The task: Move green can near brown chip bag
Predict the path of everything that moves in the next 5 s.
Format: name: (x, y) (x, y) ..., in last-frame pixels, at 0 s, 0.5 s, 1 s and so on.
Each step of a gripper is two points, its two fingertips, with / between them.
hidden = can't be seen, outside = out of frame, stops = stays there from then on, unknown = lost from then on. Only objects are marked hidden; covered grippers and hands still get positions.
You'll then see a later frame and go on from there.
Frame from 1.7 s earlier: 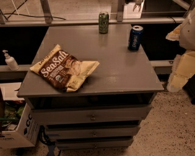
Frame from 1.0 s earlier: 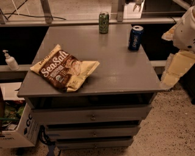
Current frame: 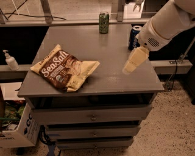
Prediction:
robot gripper: (125, 72)/(136, 37) (119, 65)/(132, 34) (113, 58)/(128, 30) (105, 48)/(122, 24) (95, 43)/(112, 21) (88, 41)/(105, 21) (86, 40)/(103, 21) (85, 38)/(102, 21) (84, 37)/(102, 20) (85, 36)/(103, 21) (86, 34)/(104, 21)

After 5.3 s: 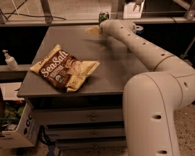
green soda can: (104, 23) (103, 22) (100, 22) (101, 21) (103, 20) (101, 25) (93, 34) (88, 40) (84, 44) (82, 47) (80, 49)
robot gripper: (86, 31)/(105, 20) (88, 28)/(104, 20) (94, 26)/(100, 21) (96, 25)/(102, 21) (98, 24)/(104, 20) (96, 28)/(102, 24) (89, 36)/(94, 31) (84, 43)/(89, 37) (80, 47)/(85, 41) (79, 53)/(84, 44) (78, 57)/(83, 46)

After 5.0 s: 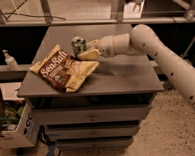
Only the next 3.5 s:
green soda can: (80, 49) (80, 50) (81, 50) (84, 49) (86, 49) (87, 49) (85, 48) (85, 49)
robot gripper: (78, 57)/(83, 46) (78, 58)/(83, 47) (80, 59)/(85, 44) (84, 60)/(89, 40) (87, 61)/(93, 37) (90, 60)/(98, 35) (97, 58)/(108, 33) (101, 57)/(114, 33)

